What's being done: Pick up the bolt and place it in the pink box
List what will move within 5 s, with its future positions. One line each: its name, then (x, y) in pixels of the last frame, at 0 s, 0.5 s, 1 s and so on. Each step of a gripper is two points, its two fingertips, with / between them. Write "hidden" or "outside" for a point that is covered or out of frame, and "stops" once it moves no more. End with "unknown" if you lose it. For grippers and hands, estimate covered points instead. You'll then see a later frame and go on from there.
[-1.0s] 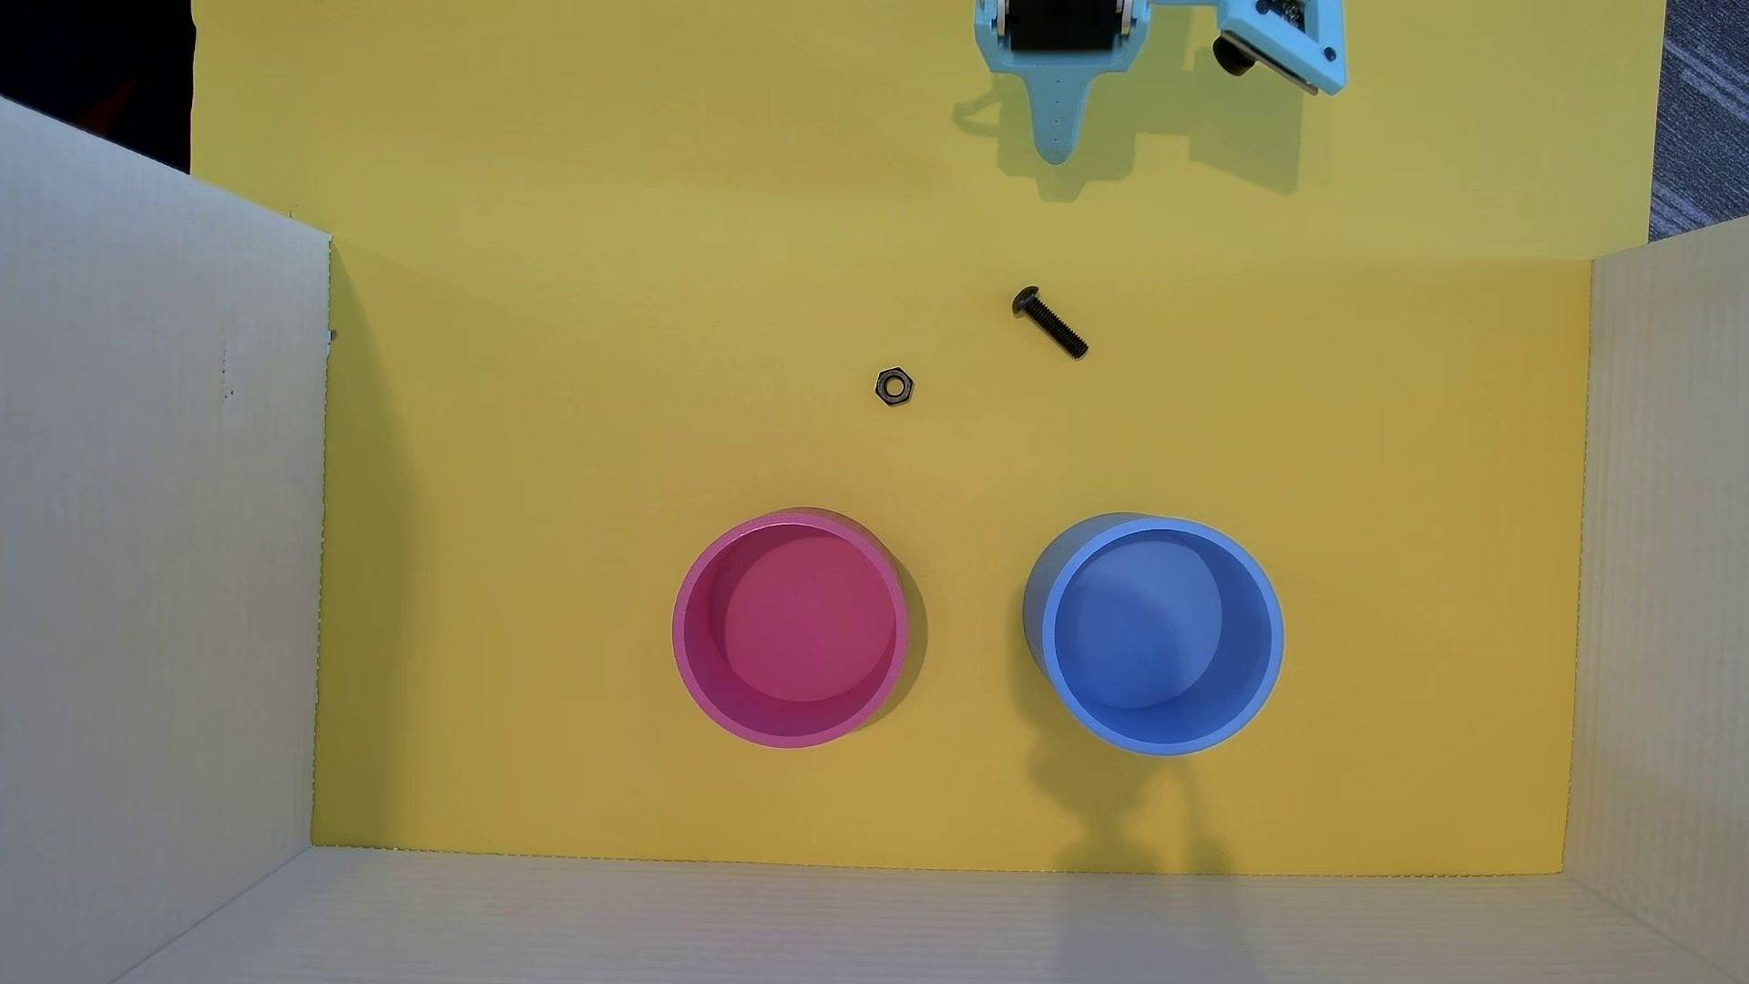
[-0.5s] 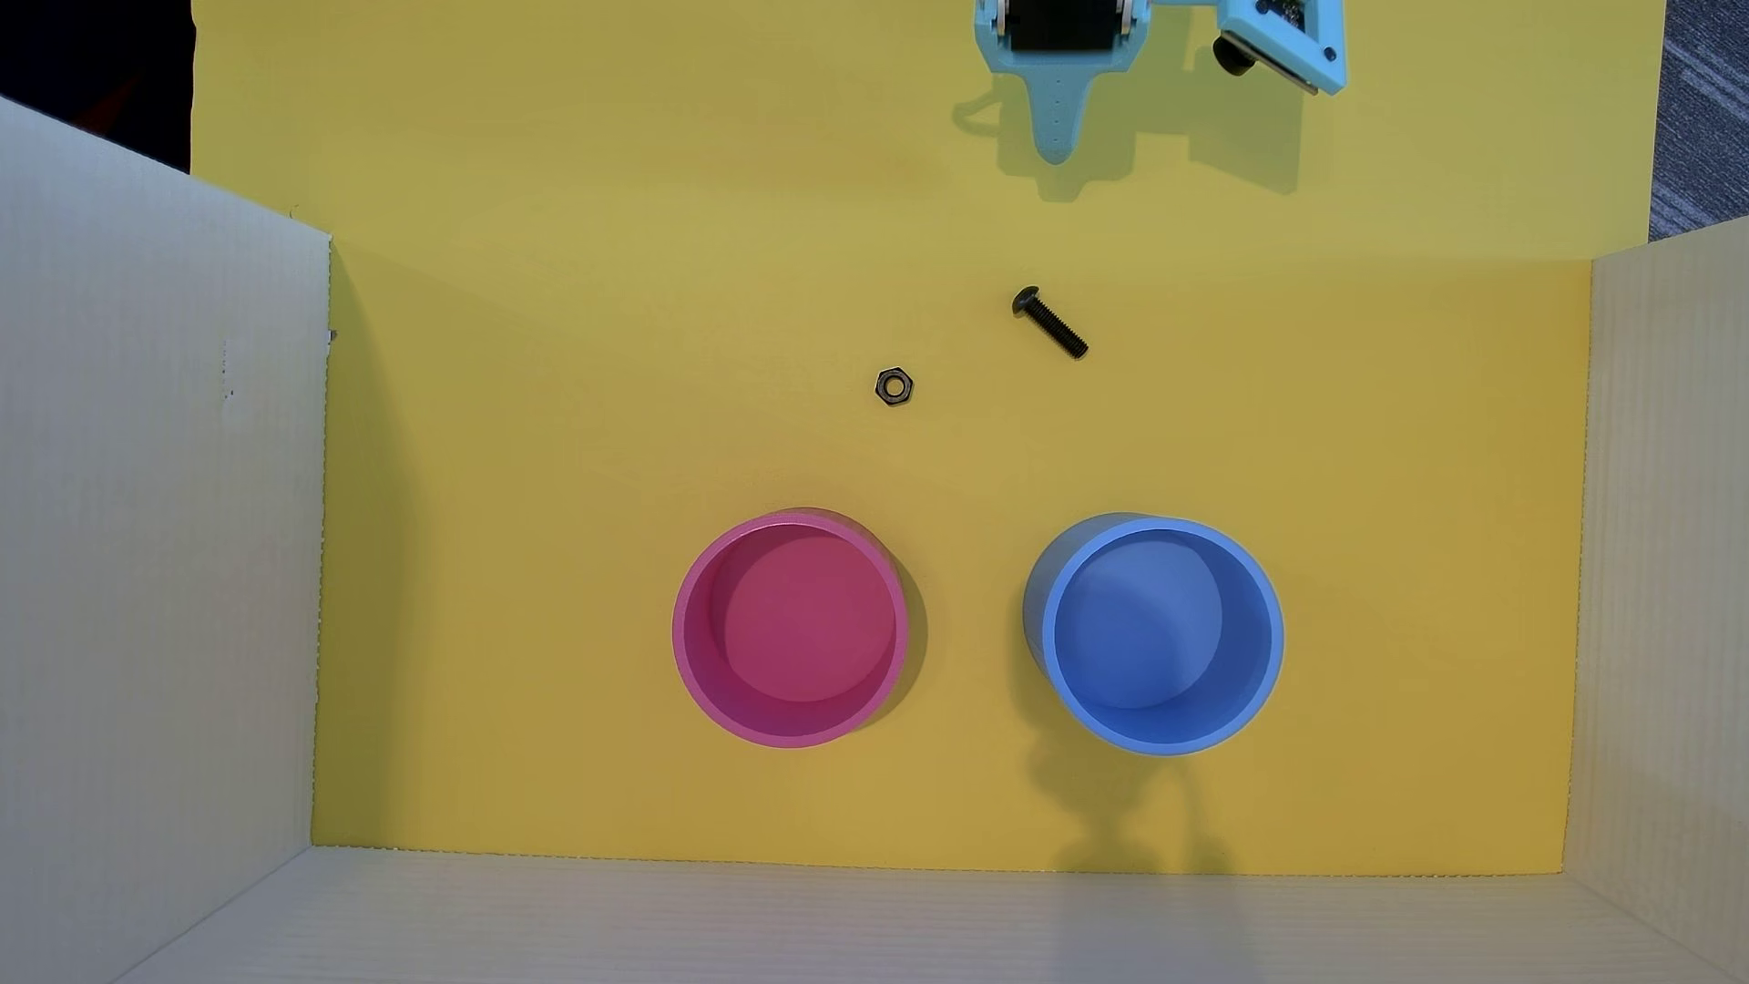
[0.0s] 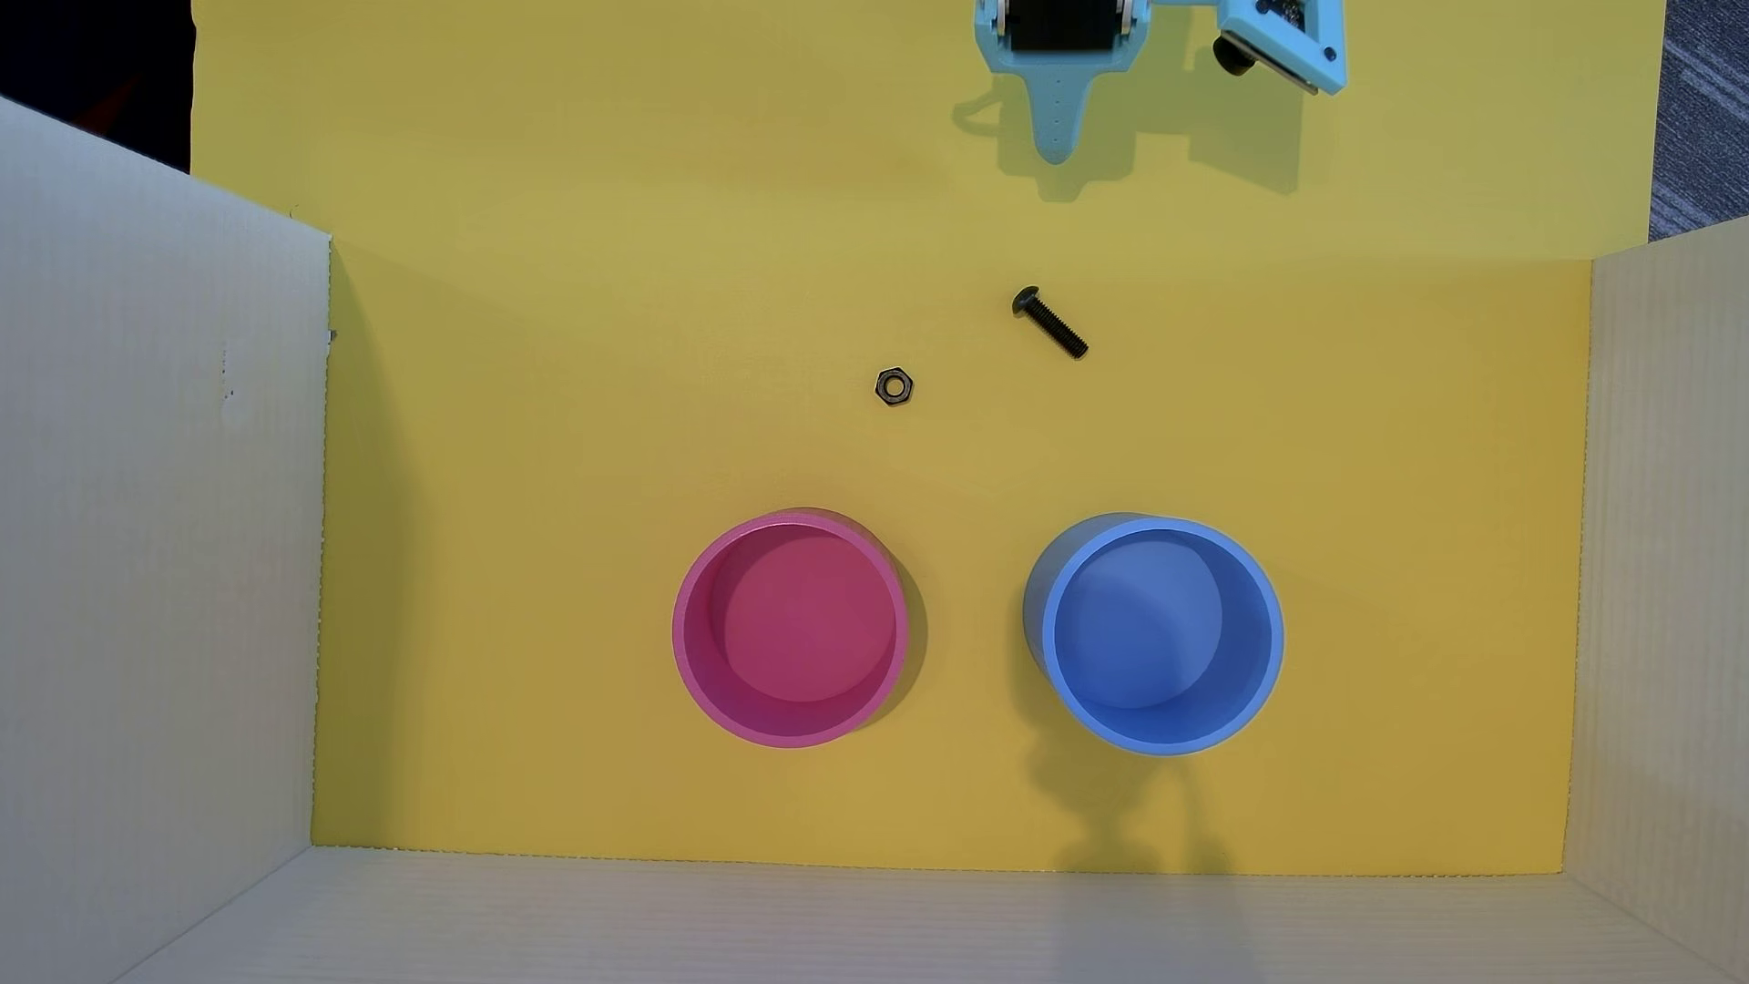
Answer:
gripper: (1042, 129)/(1042, 129) (1078, 181)/(1078, 182) (1088, 154)/(1088, 155) (1083, 238)/(1081, 247) (1047, 281)/(1046, 345) (1037, 276)/(1036, 346) (1034, 267)/(1033, 336) (1067, 262)/(1070, 328) (1067, 267)/(1068, 274) (962, 386)/(961, 394) (874, 526)/(872, 534)

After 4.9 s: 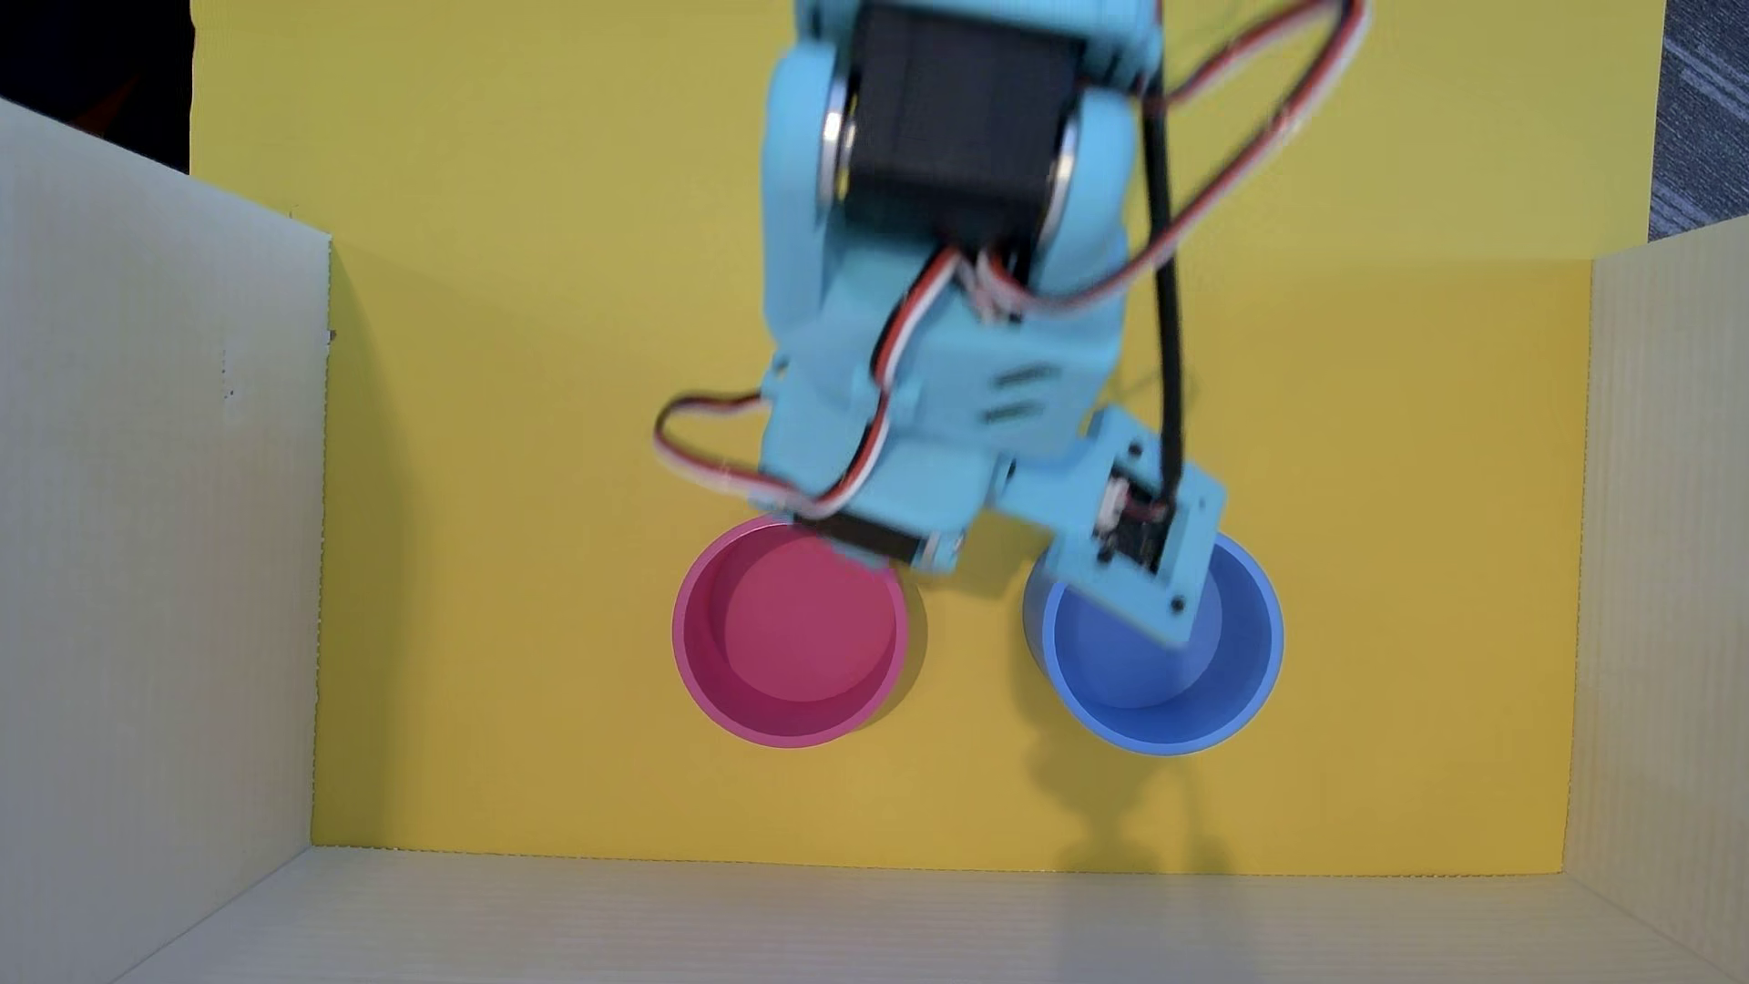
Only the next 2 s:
gripper: (893, 501)/(892, 509) (835, 558)/(826, 586) (860, 430)/(859, 436) (929, 217)/(929, 218) (960, 152)/(960, 153)

